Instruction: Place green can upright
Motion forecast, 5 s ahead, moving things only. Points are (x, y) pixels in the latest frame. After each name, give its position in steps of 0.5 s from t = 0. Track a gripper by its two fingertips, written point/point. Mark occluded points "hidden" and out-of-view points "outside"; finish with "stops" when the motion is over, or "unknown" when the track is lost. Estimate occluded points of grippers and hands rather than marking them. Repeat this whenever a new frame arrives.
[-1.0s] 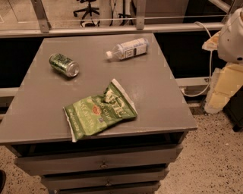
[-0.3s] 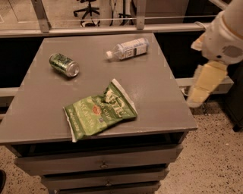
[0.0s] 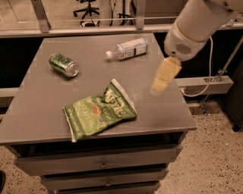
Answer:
green can: (64, 65) (64, 65) (64, 65) (64, 65) (64, 65) (64, 65) (64, 65) (64, 65) (64, 65) (65, 62) (66, 59)
robot gripper: (155, 93)/(169, 42) (129, 86)/(145, 39) (125, 83)/(141, 38) (100, 70)/(117, 32) (74, 58)/(93, 26) (59, 60)/(85, 33) (50, 65)/(84, 44) (47, 70)/(80, 49) (45, 75)/(77, 52) (49, 71)/(74, 51) (53, 68)/(71, 49)

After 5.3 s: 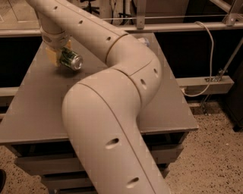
green can: (66, 57) (75, 49) (84, 48) (91, 44) (98, 42) (101, 47) (103, 51) (104, 56) (107, 61) (109, 64) (108, 65)
robot gripper: (56, 66)/(69, 48) (61, 55)/(74, 40) (68, 50)/(80, 36) (75, 43)/(87, 30) (84, 40)/(95, 27) (87, 43)/(97, 31) (90, 47)/(99, 35) (91, 53)/(101, 41) (94, 58)/(104, 45) (98, 64)/(109, 48) (103, 74)/(114, 48)

